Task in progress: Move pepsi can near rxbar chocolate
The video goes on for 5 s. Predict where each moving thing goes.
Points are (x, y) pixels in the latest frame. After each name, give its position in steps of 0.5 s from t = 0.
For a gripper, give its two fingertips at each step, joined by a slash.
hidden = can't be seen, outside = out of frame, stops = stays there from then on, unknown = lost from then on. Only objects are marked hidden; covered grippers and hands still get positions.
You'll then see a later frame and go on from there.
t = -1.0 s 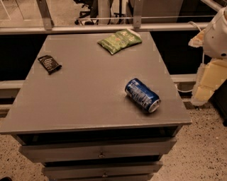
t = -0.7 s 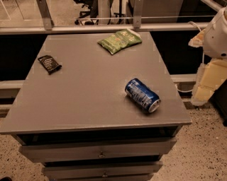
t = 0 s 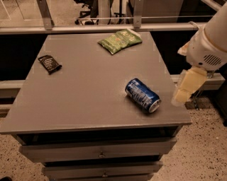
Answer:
blue pepsi can: (143, 95) (143, 95) (142, 95) (142, 93) (141, 92) (140, 88) (138, 84) (130, 81) (107, 72) (88, 69) (74, 66)
robot gripper with yellow fingers: (176, 104)/(179, 52) (158, 107)/(168, 62) (150, 108)/(161, 71) (147, 108)/(155, 80) (145, 108)/(150, 88) (144, 103)/(149, 83) (143, 97)/(148, 77) (135, 94)/(140, 75) (112, 85)/(118, 67) (93, 81)/(98, 64) (78, 78)/(84, 62)

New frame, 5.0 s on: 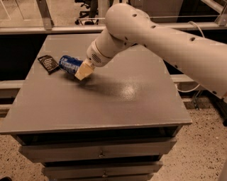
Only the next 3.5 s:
blue pepsi can: (74, 66) (68, 68) (65, 69) (64, 71) (62, 73) stops
robot gripper with yellow fingers: (78, 78)/(84, 62) (72, 80)/(77, 63) (68, 81)/(74, 64) (67, 82)/(73, 65) (66, 84)/(72, 66) (61, 90)/(75, 57) (74, 84)/(89, 54) (87, 79)/(103, 51)

